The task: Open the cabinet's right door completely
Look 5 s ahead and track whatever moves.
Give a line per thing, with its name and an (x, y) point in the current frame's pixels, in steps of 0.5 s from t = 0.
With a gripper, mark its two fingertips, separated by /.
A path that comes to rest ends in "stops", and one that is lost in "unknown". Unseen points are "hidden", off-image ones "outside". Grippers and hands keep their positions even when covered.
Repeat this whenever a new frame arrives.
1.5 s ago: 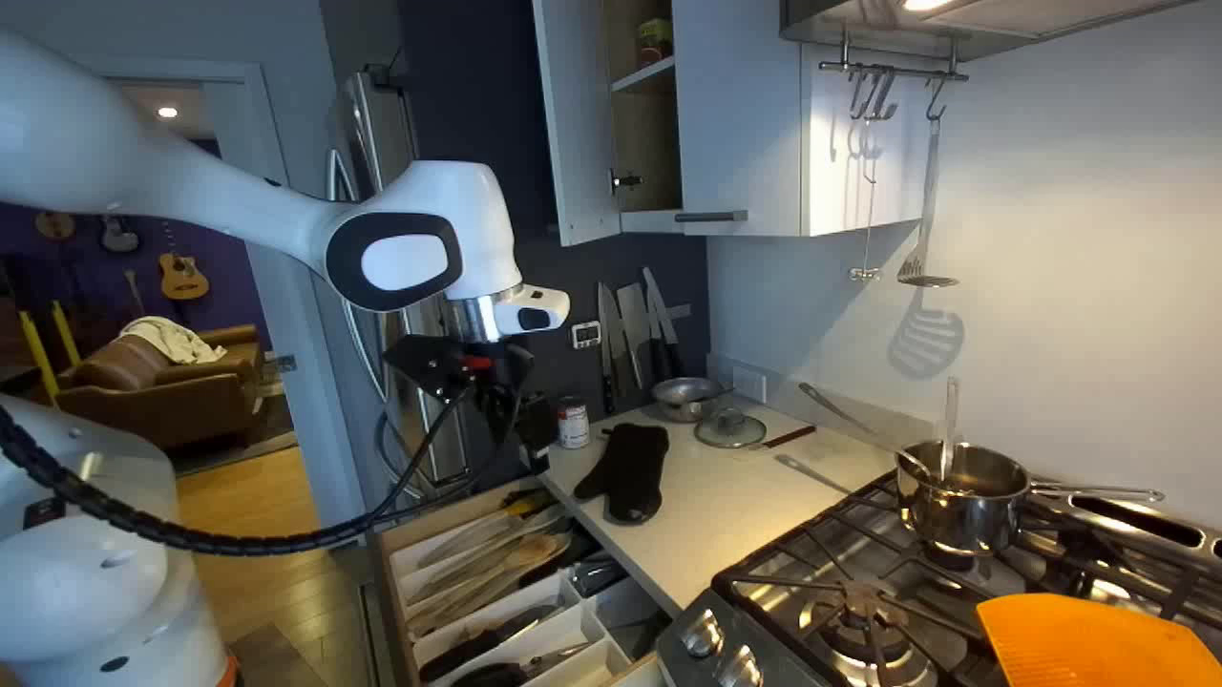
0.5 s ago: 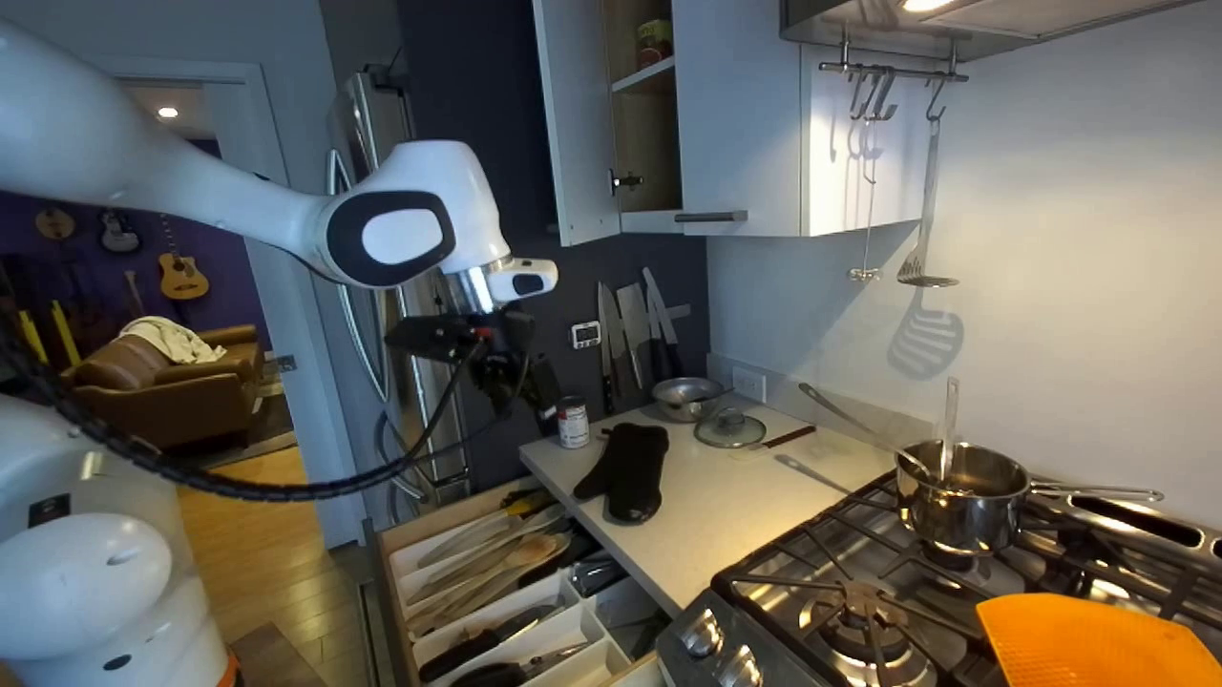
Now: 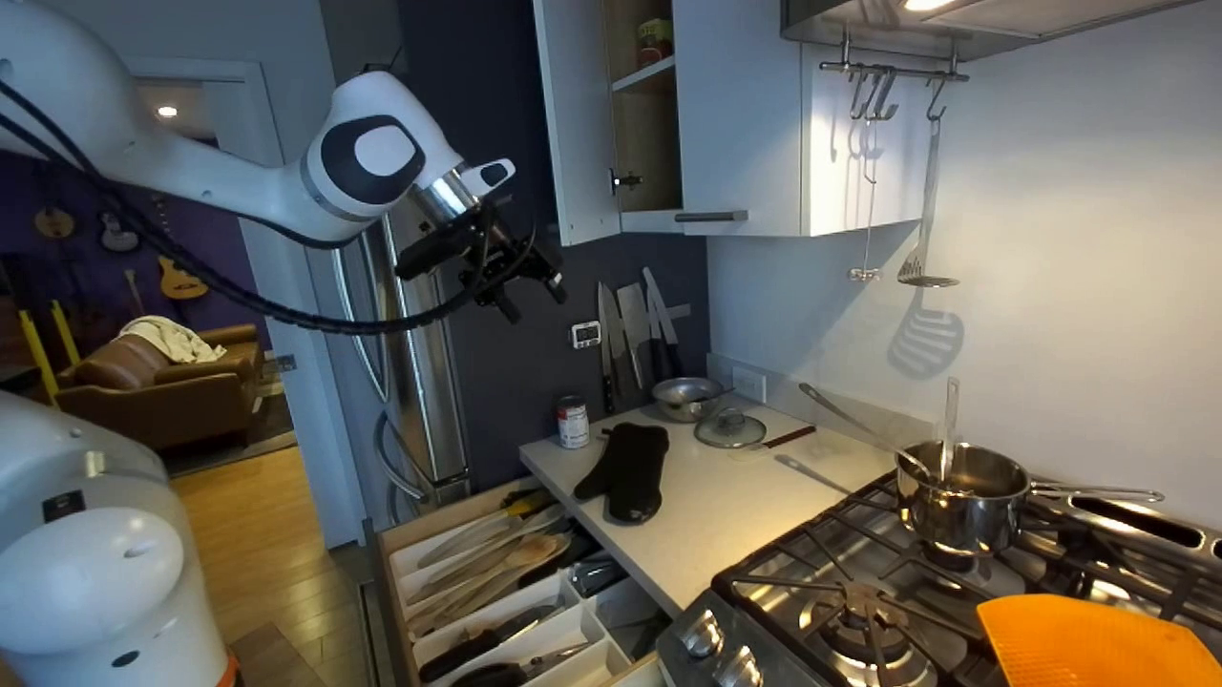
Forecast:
gripper: (564, 303)/(521, 322) (581, 301)/(541, 307) (599, 315)/(561, 302) (597, 314)/(560, 300) (586, 299)/(561, 276) (597, 293)/(587, 260) (610, 290)/(612, 251) (612, 284)/(613, 244) (626, 256)/(628, 212) (642, 246)/(641, 200) (661, 249)/(657, 205)

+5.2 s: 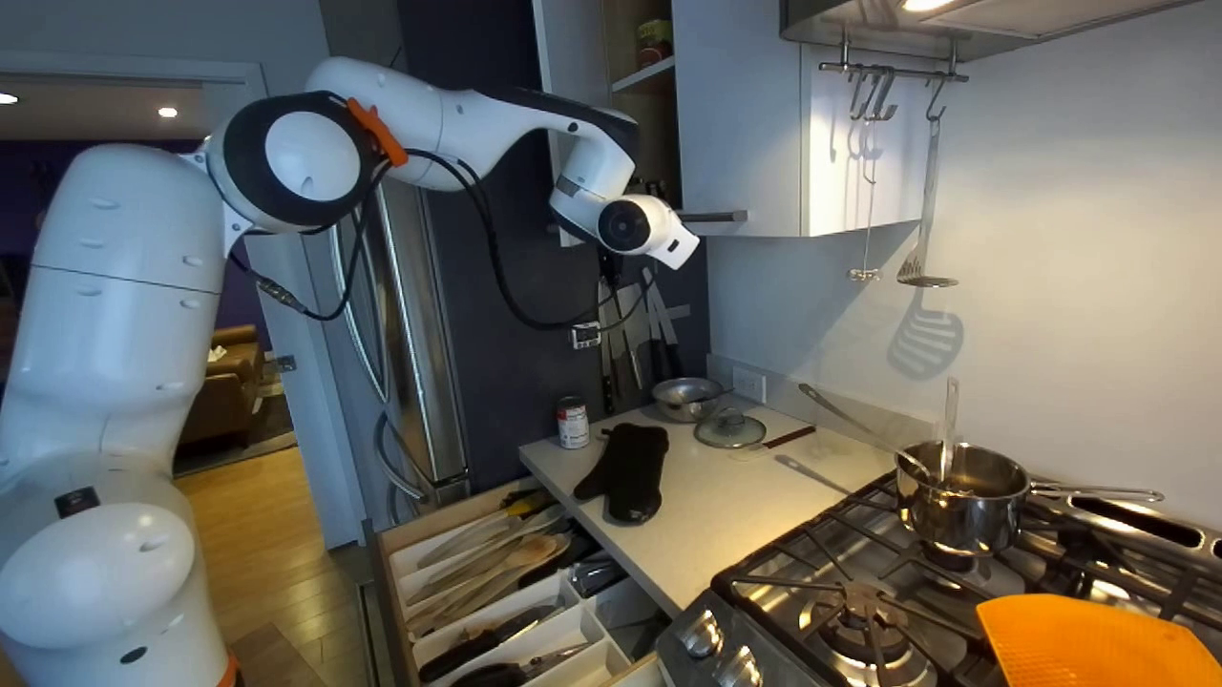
gripper: (668, 244)/(663, 201) (681, 240)/(676, 199) (687, 234)/(684, 209) (686, 226)/(684, 214) (689, 231)/(686, 204) (692, 232)/(690, 203) (680, 229)/(680, 203) (676, 231)/(675, 209) stops

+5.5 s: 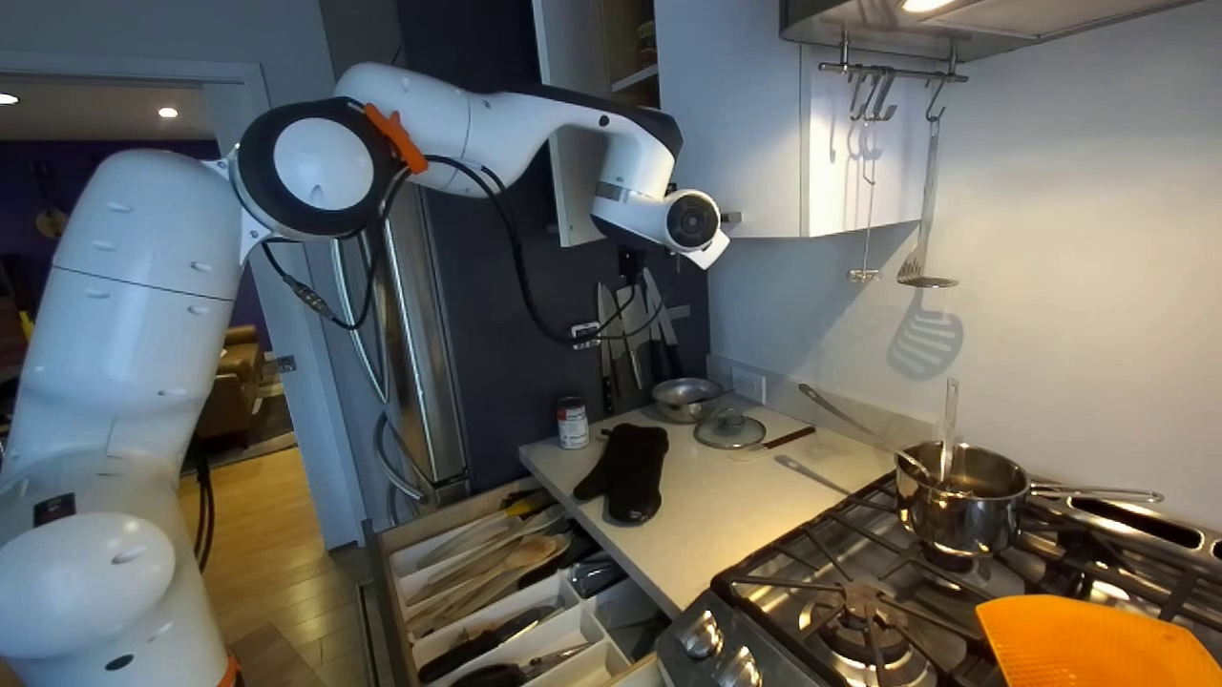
white cabinet door with metal bar handle: (729, 118) (710, 120) stops
gripper: (665, 228)/(664, 219) (635, 234)/(634, 224) (629, 241)/(628, 229) (634, 241)/(633, 229) (643, 242)/(642, 230) (652, 243)/(652, 229) (707, 245)/(707, 205) (761, 281)/(759, 217) (749, 300)/(740, 236) (628, 290)/(610, 237) (546, 255)/(520, 213)

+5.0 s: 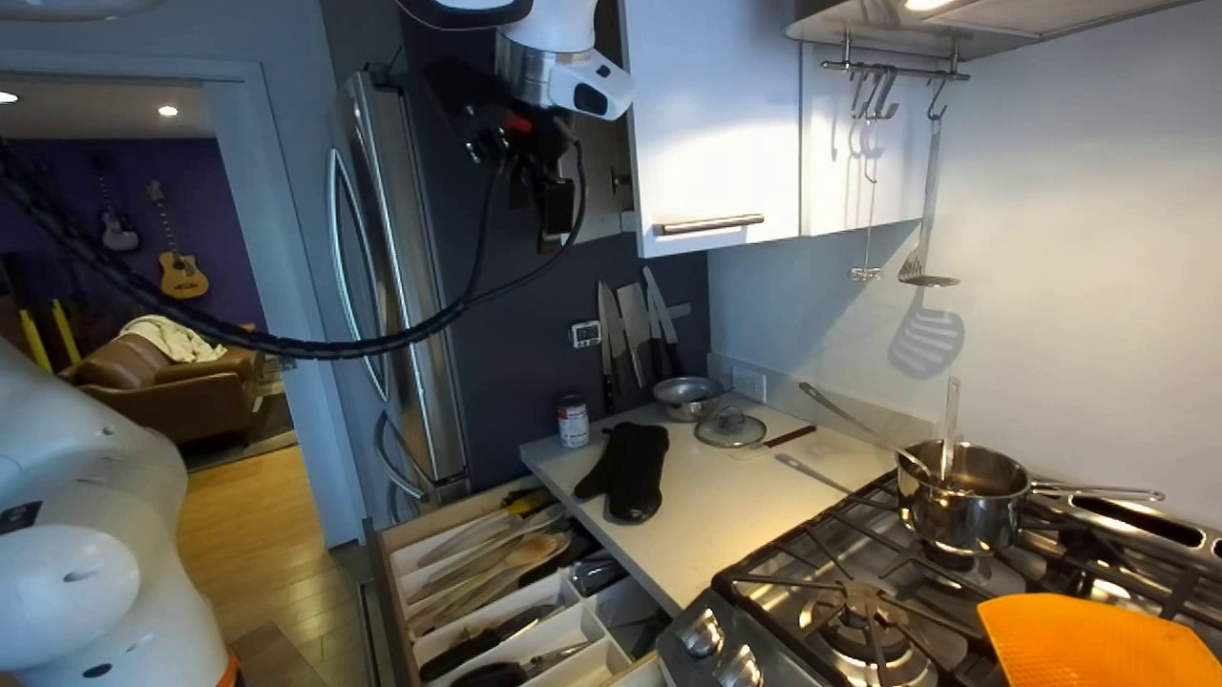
gripper: (546, 255)/(520, 213) (550, 248)/(522, 209) (546, 159)/(514, 144) (579, 128)/(557, 123) (621, 125)/(609, 129) (640, 134)/(631, 139) (662, 136)/(656, 141) (677, 132)/(673, 136) (683, 132)/(678, 137) stops

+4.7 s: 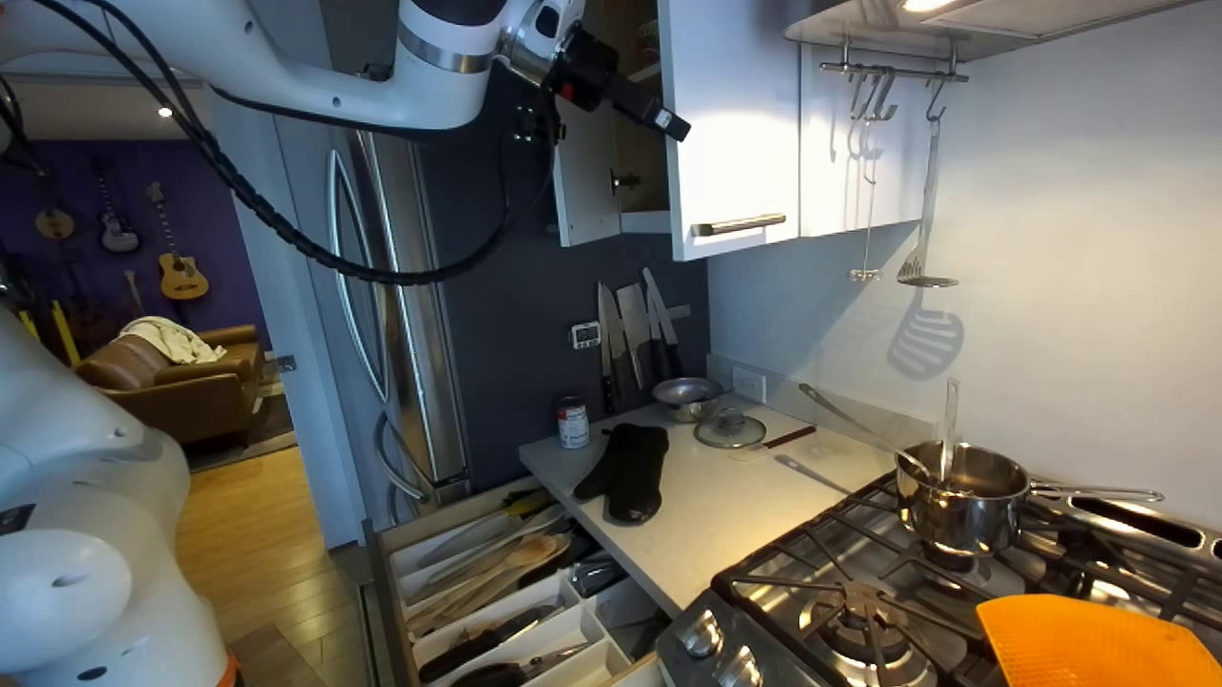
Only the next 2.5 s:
gripper: (690, 132)/(688, 136) (681, 138)/(672, 147) (637, 154)/(619, 176) (589, 177)/(557, 195) (546, 222)/(505, 233) (559, 298)/(519, 302)

